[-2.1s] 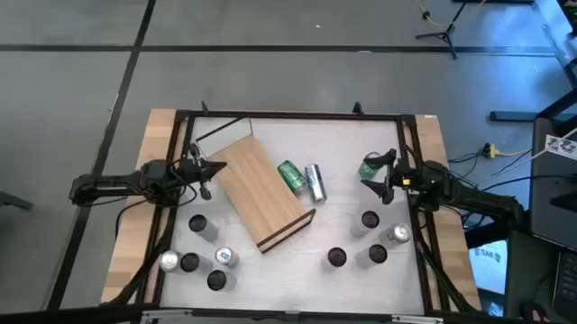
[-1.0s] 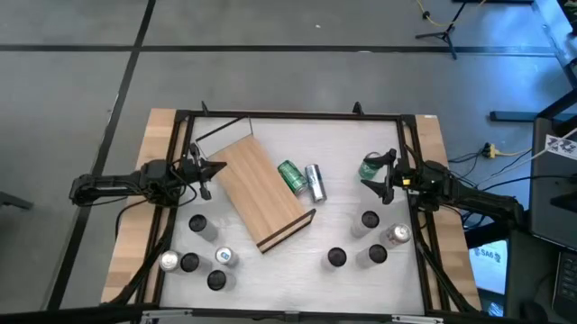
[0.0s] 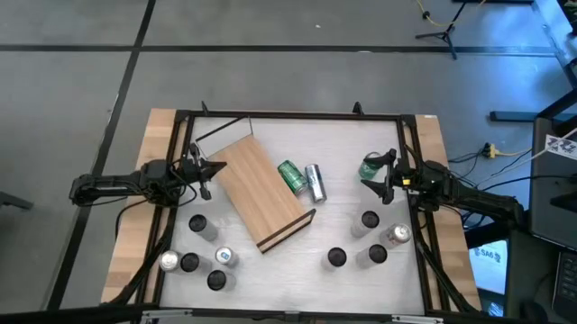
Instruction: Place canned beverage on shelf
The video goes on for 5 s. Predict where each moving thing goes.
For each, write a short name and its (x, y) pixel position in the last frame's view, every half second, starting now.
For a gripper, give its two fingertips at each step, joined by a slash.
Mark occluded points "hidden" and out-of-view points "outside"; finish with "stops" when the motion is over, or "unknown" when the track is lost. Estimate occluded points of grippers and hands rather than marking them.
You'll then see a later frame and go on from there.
robot's left gripper: (227, 164)/(227, 164) (227, 163)/(227, 163) (227, 166)/(228, 171) (226, 160)/(227, 183) (221, 158)/(220, 184) (224, 155)/(219, 181) (228, 180)/(222, 203) (222, 201)/(217, 216) (195, 217)/(206, 228) (182, 215)/(200, 227) (189, 218)/(208, 232)

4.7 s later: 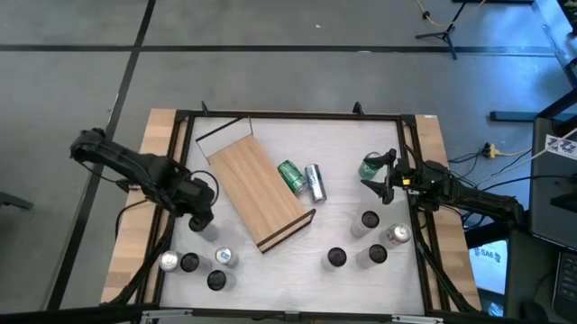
clear bottle with black cap: (203, 228) (203, 228) (203, 228) (205, 226) (209, 222) (212, 218) (214, 213) (216, 207) stops
robot's left gripper: (184, 217)/(203, 230) (191, 218)/(209, 232) (193, 219)/(210, 232) (196, 221)/(207, 230) (195, 221)/(208, 228) (203, 208)/(218, 209) (201, 198)/(217, 194) (200, 199)/(215, 192) (212, 205)/(226, 198) (210, 208)/(226, 200) (208, 210)/(226, 200)

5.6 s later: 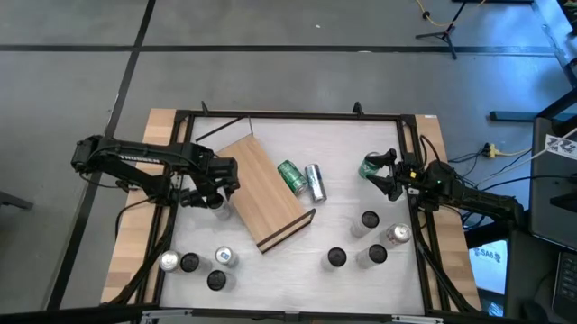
robot's left gripper: (209, 207)/(228, 201) (211, 199)/(230, 197) (219, 183)/(233, 189) (219, 182)/(227, 197) (220, 184)/(224, 200) (215, 188)/(218, 204) (214, 189)/(217, 205) (213, 190)/(214, 207) (213, 192)/(213, 211) (216, 192)/(216, 211) (218, 193)/(218, 213)

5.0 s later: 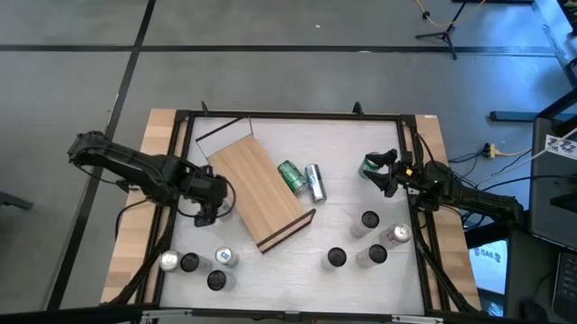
clear bottle with black cap: (218, 206) (218, 206) (218, 204) (223, 192) (232, 172) (242, 152) (244, 140) (243, 134) stops
robot's left gripper: (218, 193)/(218, 213) (219, 194)/(220, 213) (218, 197)/(219, 211) (221, 184)/(223, 199) (227, 150)/(231, 163) (240, 137)/(243, 149) (241, 114)/(245, 126) (237, 114)/(241, 125) (239, 120)/(243, 131) stops

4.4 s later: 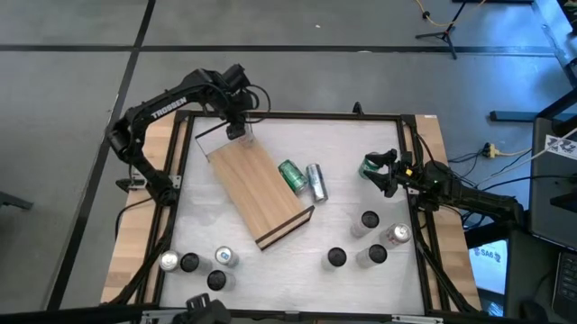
robot's left gripper: (239, 121)/(242, 132) (239, 123)/(242, 134) (240, 124)/(242, 136) (240, 125)/(243, 138) (240, 125)/(243, 138) (240, 125)/(243, 138) (240, 122)/(244, 141) (242, 115)/(248, 134) (246, 106)/(252, 127) (243, 137)/(250, 157) (241, 155)/(251, 177)
robot's right gripper: (363, 171)/(365, 157) (363, 171)/(365, 157) (363, 171)/(365, 157) (363, 171)/(365, 157) (363, 171)/(365, 157) (363, 171)/(365, 157) (363, 171)/(365, 157) (368, 167)/(369, 152) (372, 162)/(372, 147) (359, 167)/(358, 150) (353, 176)/(346, 156)

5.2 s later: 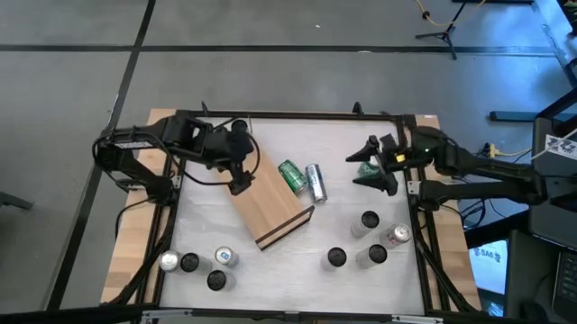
clear bottle with black cap: (365, 224) (365, 224) (365, 224) (365, 224) (365, 224) (365, 224) (365, 224) (365, 224) (360, 210) (335, 181) (307, 175)
robot's left gripper: (245, 155)/(256, 178) (260, 163)/(269, 186) (262, 167)/(271, 189) (262, 167)/(271, 189) (262, 166)/(271, 188) (262, 166)/(271, 188) (262, 165)/(271, 187) (261, 166)/(268, 189) (248, 158)/(254, 182) (239, 152)/(245, 177) (239, 153)/(245, 177)
robot's right gripper: (352, 184)/(345, 164) (357, 209)/(359, 188) (355, 221)/(361, 202) (365, 223)/(377, 208) (361, 224)/(374, 210) (359, 230)/(373, 216) (359, 229)/(373, 215) (361, 227)/(371, 217) (354, 217)/(361, 205) (339, 185)/(343, 171) (309, 183)/(306, 167)

